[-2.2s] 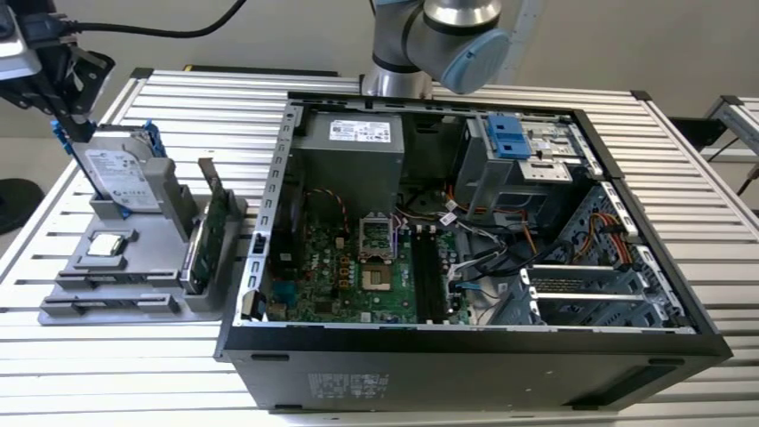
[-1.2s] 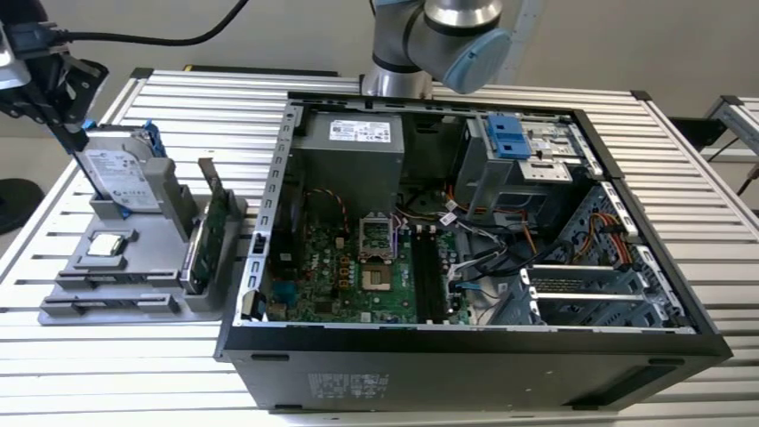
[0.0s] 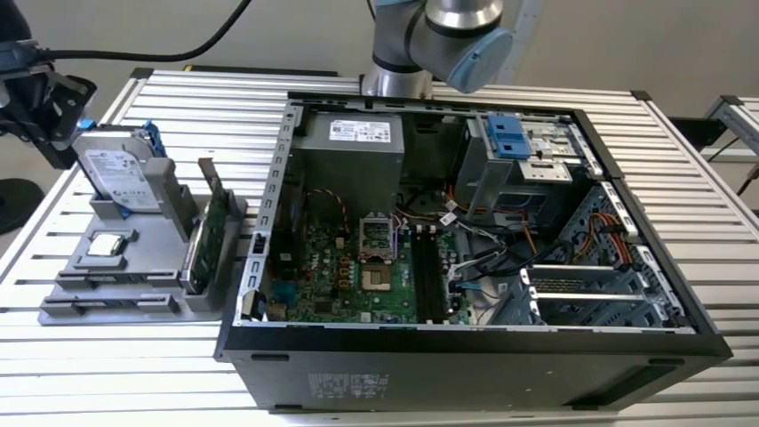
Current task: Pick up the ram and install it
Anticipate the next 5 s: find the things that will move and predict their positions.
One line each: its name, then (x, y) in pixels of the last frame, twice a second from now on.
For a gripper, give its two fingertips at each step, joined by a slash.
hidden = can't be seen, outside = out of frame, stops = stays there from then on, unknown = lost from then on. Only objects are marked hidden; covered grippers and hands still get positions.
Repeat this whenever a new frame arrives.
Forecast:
gripper: (70, 166)/(70, 166) (66, 171)/(66, 171) (63, 176)/(63, 176) (62, 178)/(62, 178) stops

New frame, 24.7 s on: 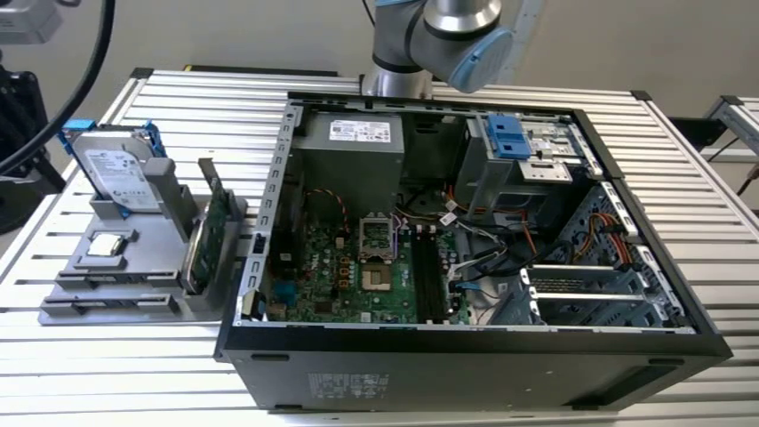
gripper: (55, 193)/(55, 193) (55, 193)/(55, 193) (55, 193)/(55, 193) (54, 193)/(54, 193) (53, 193)/(53, 193) (52, 193)/(52, 193) (52, 193)/(52, 193) (52, 193)/(52, 193) (24, 219)/(60, 154) stops

